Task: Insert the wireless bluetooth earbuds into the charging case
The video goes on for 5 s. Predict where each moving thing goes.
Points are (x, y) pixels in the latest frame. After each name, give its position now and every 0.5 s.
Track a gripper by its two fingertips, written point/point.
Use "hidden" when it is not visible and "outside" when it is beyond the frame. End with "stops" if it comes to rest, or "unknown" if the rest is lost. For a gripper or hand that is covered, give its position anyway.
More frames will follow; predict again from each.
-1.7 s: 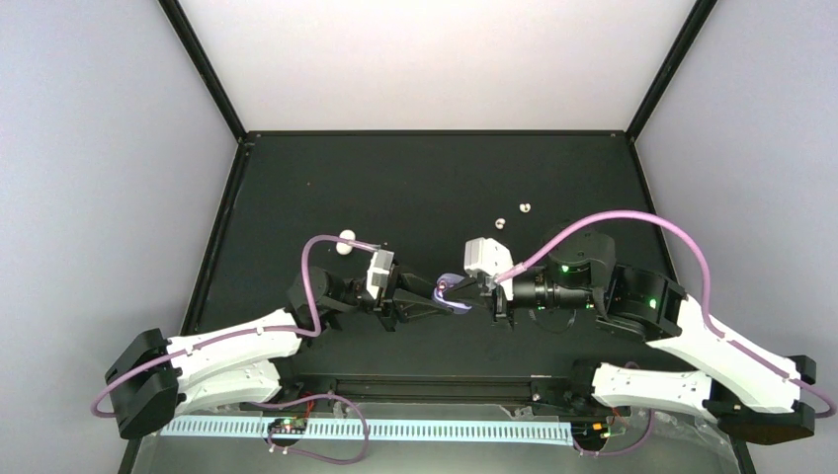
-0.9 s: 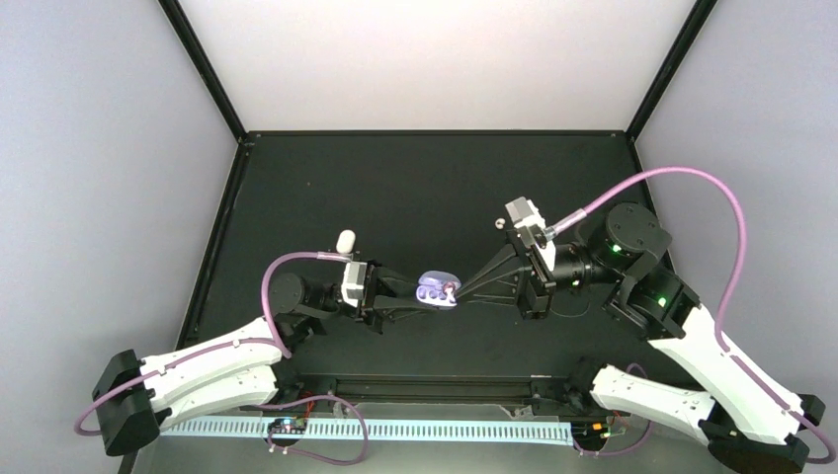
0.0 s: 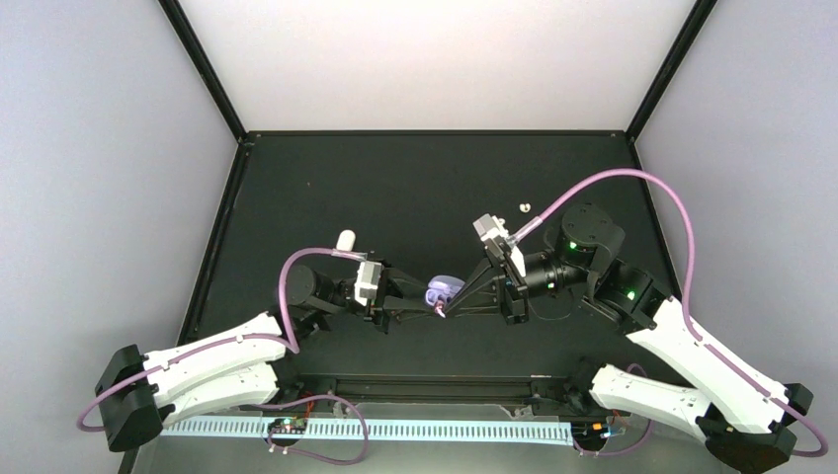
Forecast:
lavender charging case: (445, 293) (446, 298) (446, 302) (447, 303) (448, 304) (447, 300) (445, 300) (444, 299) (446, 293) (452, 278) (460, 262)
purple earbud: (440, 309) (438, 308) (436, 307) (435, 305) (435, 304) (434, 304) (433, 304) (433, 303) (436, 297) (443, 282) (451, 264)
left gripper: (441, 291)/(439, 312) (441, 294)/(439, 315) (441, 298)/(439, 318) (442, 299)/(439, 319) (442, 300)/(440, 321) (441, 296)/(439, 317) (440, 296)/(437, 317) (439, 295)/(437, 316) (441, 289)/(440, 311) (448, 275)/(447, 297) (456, 262)/(456, 281)
right gripper: (443, 308)/(445, 313) (441, 307)/(443, 313) (439, 306)/(442, 313) (438, 305)/(441, 312) (437, 304)/(440, 310) (436, 304)/(439, 310) (436, 305)/(439, 312) (438, 303)/(441, 314) (447, 283)/(449, 300) (458, 261)/(460, 279) (462, 263)/(463, 274)

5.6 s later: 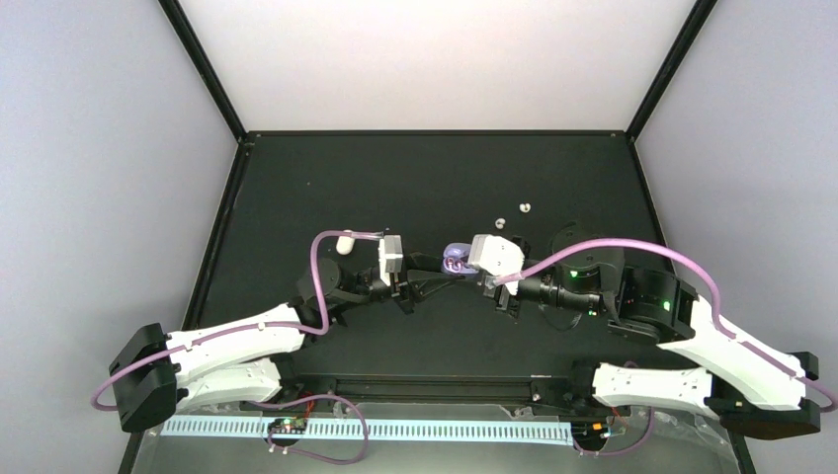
lavender charging case: (461, 261) (461, 261) (460, 261) (460, 261) (460, 262) (460, 264) (457, 270) (454, 285) (454, 295) stops
purple earbud: (452, 264) (452, 266) (451, 265) (450, 264) (451, 263) (452, 263) (454, 265) (451, 287) (447, 303) stops
left gripper: (457, 261)/(457, 280) (457, 261)/(457, 280) (456, 261)/(456, 280) (456, 261)/(456, 280) (456, 262)/(456, 282) (456, 264)/(456, 284) (453, 269)/(453, 289) (449, 282)/(448, 303) (449, 291)/(446, 312) stops
right gripper: (467, 264)/(465, 276) (460, 264)/(458, 272) (458, 264)/(457, 271) (456, 264)/(455, 272) (454, 264)/(454, 271) (454, 265)/(455, 270) (459, 268)/(460, 273) (458, 288)/(459, 294) (453, 304)/(455, 309) (451, 303)/(452, 309) (446, 302)/(448, 307)

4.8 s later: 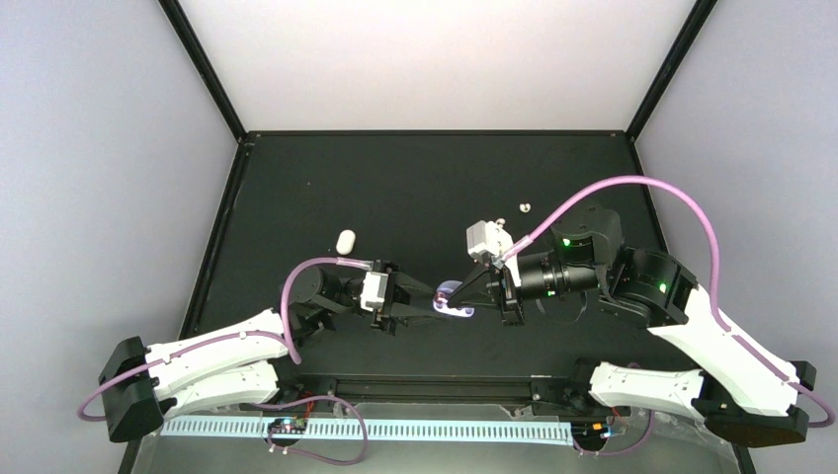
lavender charging case: (453, 299) (453, 299) (453, 299) (453, 299) (453, 299) (456, 293) (457, 291) (456, 292) (451, 289) (401, 281) (371, 285)
purple earbud: (441, 302) (441, 302) (442, 303) (443, 304) (443, 304) (446, 297) (445, 295) (444, 295) (440, 293) (391, 287) (362, 293)
left gripper: (448, 295)/(445, 316) (448, 295)/(445, 316) (448, 295)/(445, 316) (448, 295)/(445, 316) (448, 295)/(445, 316) (451, 289)/(448, 311) (452, 287)/(449, 309) (451, 288)/(448, 311) (446, 286)/(444, 308) (396, 279)/(399, 302) (366, 285)/(371, 306)
right gripper: (446, 301)/(448, 306) (446, 302)/(448, 307) (447, 303)/(448, 308) (448, 304)/(449, 309) (448, 297)/(449, 313) (468, 258)/(462, 304) (468, 243)/(453, 299) (467, 240)/(447, 298) (474, 234)/(453, 292) (485, 219)/(449, 259) (418, 246)/(401, 275)

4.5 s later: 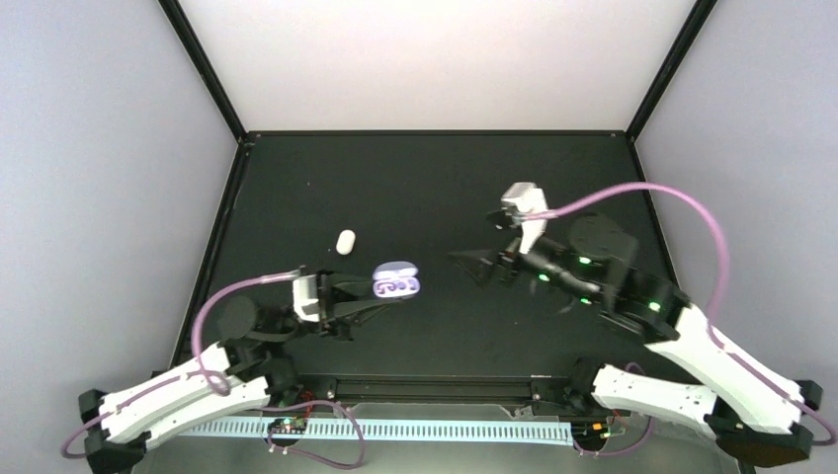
lavender charging case: (395, 280) (370, 285) (344, 290) stops
purple earbud: (385, 287) (360, 293) (335, 299) stops
left gripper: (390, 279)/(394, 301) (364, 285)/(370, 306) (339, 291)/(345, 311) stops
right gripper: (486, 217)/(448, 255) (413, 248)/(398, 277) (340, 279)/(347, 298) (330, 291)/(341, 314) (327, 296)/(337, 324) (328, 298)/(338, 326) (335, 301)/(347, 327) (341, 300)/(353, 324) (334, 292)/(344, 312) (328, 283)/(335, 297) (336, 288)/(340, 297)

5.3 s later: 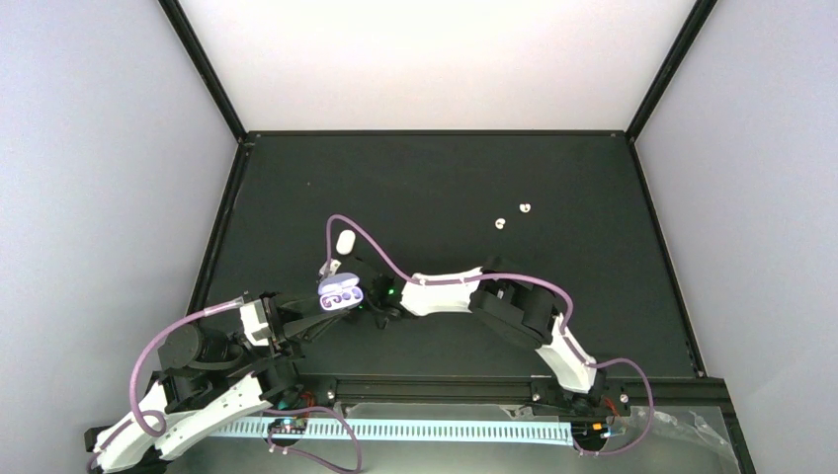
lavender charging case: (340, 292) (343, 290) (375, 275) (437, 241) (475, 214) (478, 217) (476, 215) (474, 212) stops
purple earbud: (331, 301) (335, 299) (367, 283) (429, 250) (466, 223) (469, 225) (467, 224) (465, 221) stops
purple earbud: hidden hidden (431, 241) (501, 209) (510, 214) (498, 214) (492, 213) (488, 212) (488, 210) stops
left gripper: (335, 293)/(342, 313) (337, 291)/(344, 311) (368, 276)/(376, 296) (429, 244)/(437, 262) (467, 218)/(476, 236) (471, 220)/(478, 238) (469, 219)/(477, 238) (467, 216)/(475, 236) stops
right gripper: (340, 291)/(344, 297) (375, 270)/(377, 277) (434, 238)/(434, 245) (506, 204)/(504, 212) (514, 207)/(511, 217) (502, 207)/(500, 216) (496, 206)/(494, 215) (494, 204)/(490, 213) (494, 203)/(490, 212) (493, 201)/(490, 210) (492, 196)/(488, 205)

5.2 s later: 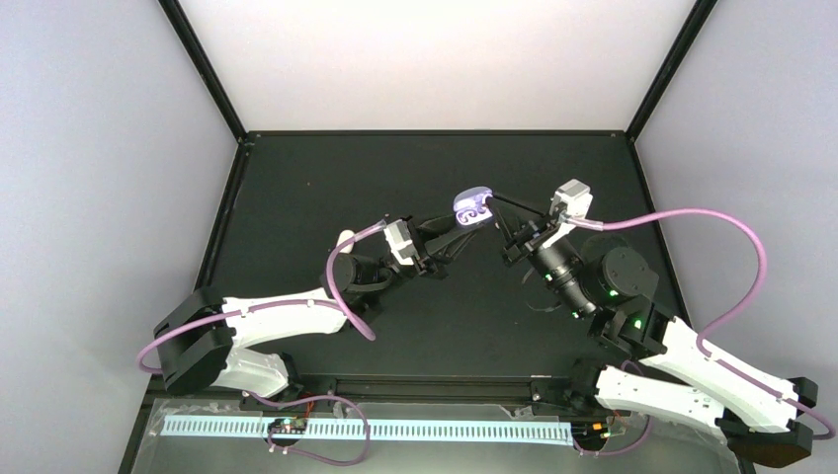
lavender charging case: (473, 206) (476, 204) (476, 201) (474, 198) (468, 225) (466, 266) (471, 279) stops
purple earbud: (465, 216) (467, 214) (467, 211) (466, 209) (458, 235) (454, 273) (458, 284) stops
purple earbud: (487, 202) (490, 199) (489, 200) (487, 200) (480, 230) (477, 273) (481, 287) stops
left gripper: (466, 211)/(475, 230) (469, 209)/(478, 227) (468, 207)/(477, 224) (467, 204)/(477, 222) (461, 228)/(467, 248) (459, 264)/(459, 286) (465, 276)/(463, 298) stops
right gripper: (491, 194)/(487, 203) (494, 193)/(489, 202) (495, 195)/(485, 206) (508, 200)/(486, 212) (532, 214)/(510, 242) (515, 256)/(510, 287) (493, 276)/(492, 299) (485, 283)/(487, 302) (483, 288)/(486, 297) (486, 287)/(487, 295) (490, 285)/(491, 293)

